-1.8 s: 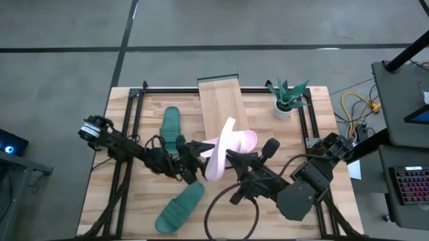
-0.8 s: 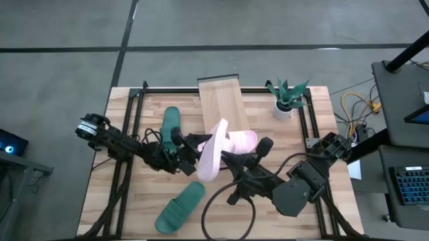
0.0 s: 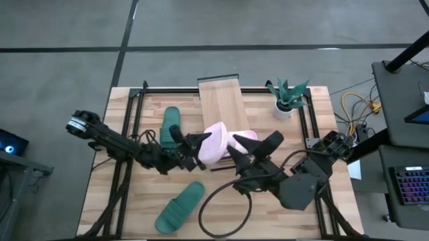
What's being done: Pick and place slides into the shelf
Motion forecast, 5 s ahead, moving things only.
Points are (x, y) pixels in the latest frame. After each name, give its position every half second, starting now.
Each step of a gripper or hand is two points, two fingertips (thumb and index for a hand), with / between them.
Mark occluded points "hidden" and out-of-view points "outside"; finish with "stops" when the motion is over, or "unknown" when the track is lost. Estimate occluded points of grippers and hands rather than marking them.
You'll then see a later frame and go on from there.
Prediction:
pink slide sandal: (212, 145) (196, 153) (188, 168) (190, 175) (191, 175) (192, 178) (193, 178) (195, 178) (198, 173) (206, 158) (208, 149)
robot's left gripper: (211, 134)/(212, 136) (192, 143)/(192, 146) (179, 169)/(178, 171) (181, 171)/(180, 174) (181, 173)/(180, 175) (182, 179)/(181, 182) (186, 182)/(185, 185) (188, 181)/(185, 186) (189, 181)/(183, 189) (187, 156)/(181, 171) (181, 137)/(180, 153)
robot's right gripper: (228, 144)/(234, 135) (243, 142)/(248, 134) (230, 184)/(227, 180) (222, 177)/(216, 178) (220, 182)/(213, 184) (215, 176)/(208, 179) (214, 173)/(207, 175) (212, 167)/(211, 167) (216, 161)/(216, 161) (231, 149)/(231, 149) (234, 146)/(234, 146)

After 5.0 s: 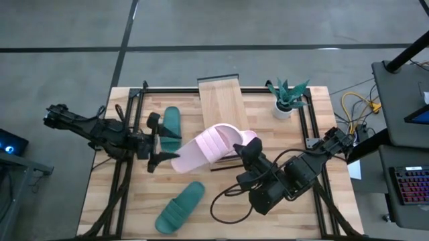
pink slide sandal: (208, 149) (216, 143) (222, 139) (221, 137) (221, 139) (220, 139) (217, 127) (215, 118) (218, 113) (221, 111) (226, 115)
robot's left gripper: (181, 137)/(180, 153) (198, 137)/(200, 148) (204, 134)/(209, 141) (199, 126)/(205, 134) (204, 133)/(208, 138) (206, 135)/(207, 136) (205, 128)/(205, 128) (208, 112)/(208, 112) (214, 110)/(214, 110) (221, 107)/(221, 107) (230, 110)/(230, 110)
robot's right gripper: (234, 146)/(234, 146) (237, 142)/(237, 141) (239, 137)/(239, 137) (237, 140)/(237, 140) (236, 142)/(236, 142) (235, 143)/(235, 143) (234, 144)/(234, 140) (248, 122)/(251, 116) (256, 117)/(259, 111) stops

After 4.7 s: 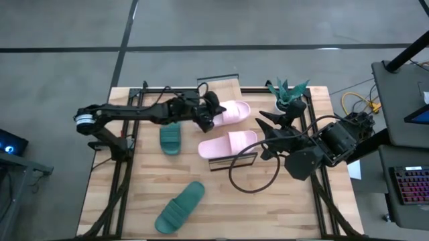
pink slide sandal: (223, 114) (226, 117) (224, 122) (225, 122) (227, 121) (226, 123) stops
robot's left gripper: (225, 109)/(225, 109) (229, 112)/(229, 112) (228, 119)/(228, 119) (230, 119)/(230, 119) (232, 117)/(232, 117) (230, 121)/(230, 121) (231, 120)/(230, 122) (228, 111)/(224, 118) (203, 103)/(201, 112) (184, 112)/(185, 121) (171, 121)/(173, 129)

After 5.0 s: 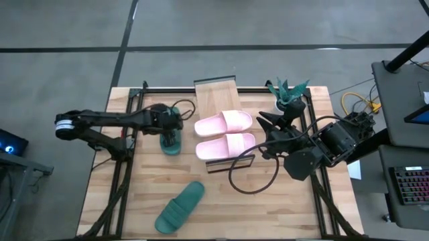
green slide sandal: (170, 131) (170, 131) (170, 131) (170, 131) (170, 129) (171, 129) (169, 119) (171, 108) (207, 112) (217, 97) (219, 90)
robot's left gripper: (171, 121)/(173, 129) (172, 132)/(174, 141) (173, 134)/(174, 141) (172, 132)/(173, 139) (169, 133)/(169, 134) (169, 126)/(169, 126) (166, 116)/(166, 116) (165, 106)/(165, 106) (194, 106)/(194, 106) (204, 90)/(204, 90) (213, 84)/(213, 84)

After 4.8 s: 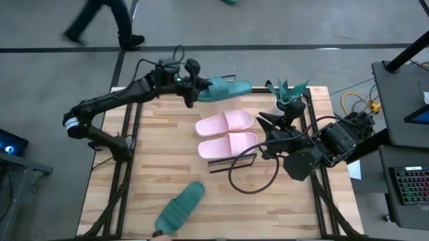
human hand: outside (182, 240)/(178, 236) (178, 240)/(178, 232) (176, 238)/(177, 229) (171, 239)/(172, 227) outside outside outside outside outside outside
robot's left gripper: (211, 83)/(211, 83) (210, 81)/(210, 81) (205, 82)/(205, 82) (204, 79)/(203, 85) (204, 75)/(202, 88) (195, 73)/(194, 87) (197, 82)/(196, 94) (199, 94)/(199, 95) (202, 104)/(202, 104) (207, 102)/(207, 102) (208, 96)/(208, 96)

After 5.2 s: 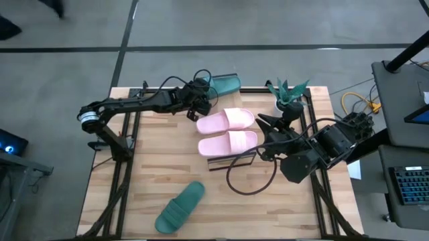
robot's left gripper: (208, 96)/(208, 96) (207, 95)/(207, 95) (199, 94)/(199, 95) (189, 99)/(189, 100) (188, 102)/(188, 102) (191, 99)/(191, 99) (191, 100)/(191, 100) (181, 105)/(181, 107) (183, 117)/(183, 119) (183, 149)/(183, 150) (178, 186)/(177, 194)

